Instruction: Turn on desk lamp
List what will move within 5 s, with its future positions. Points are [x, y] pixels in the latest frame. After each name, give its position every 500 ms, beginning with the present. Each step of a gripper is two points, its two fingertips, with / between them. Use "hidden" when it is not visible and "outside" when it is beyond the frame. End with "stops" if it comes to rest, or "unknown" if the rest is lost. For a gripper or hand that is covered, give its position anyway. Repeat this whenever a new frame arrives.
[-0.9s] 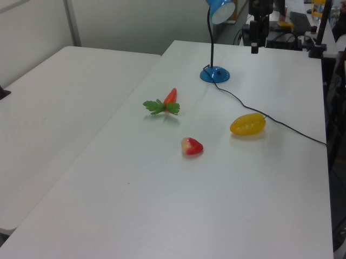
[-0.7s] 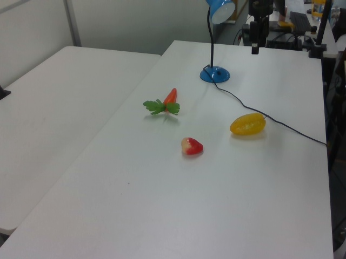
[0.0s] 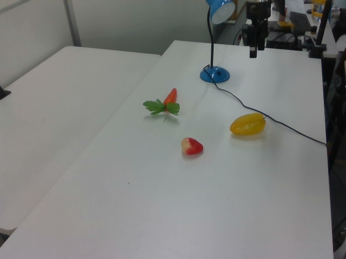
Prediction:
gripper: [261, 51]/[254, 58] [259, 57]/[253, 64] [256, 66]/[255, 67] [235, 69]/[235, 69] [226, 66]/[225, 66] [226, 63]/[225, 63] [221, 63]/[221, 63] [218, 66]/[218, 66] [218, 71]/[217, 71] [217, 71]/[217, 71] [216, 66]/[216, 66]

